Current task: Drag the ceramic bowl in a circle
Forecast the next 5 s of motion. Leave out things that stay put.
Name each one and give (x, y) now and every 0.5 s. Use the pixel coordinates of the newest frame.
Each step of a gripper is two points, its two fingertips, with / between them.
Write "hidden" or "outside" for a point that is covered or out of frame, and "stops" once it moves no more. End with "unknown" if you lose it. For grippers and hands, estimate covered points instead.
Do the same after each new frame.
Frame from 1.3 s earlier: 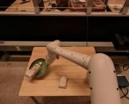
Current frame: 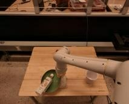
green ceramic bowl: (51, 81) (42, 79) (35, 76) (41, 69) (49, 67) (49, 71) (45, 76) (41, 82) (39, 79) (41, 73) (43, 67)
white labelled bottle: (45, 85) (36, 83) (29, 79) (35, 71) (43, 69) (44, 73) (40, 80) (36, 86) (35, 83) (37, 76) (39, 69)
robot's right gripper: (61, 77)/(60, 77) (50, 78)/(49, 78) (44, 70)/(44, 70) (49, 64)/(49, 64) (58, 63)/(57, 63) (63, 72)/(62, 72) (62, 75)/(61, 75) (51, 77)/(51, 77) (43, 75)/(42, 75) (42, 67)/(42, 67) (51, 63)/(50, 63)

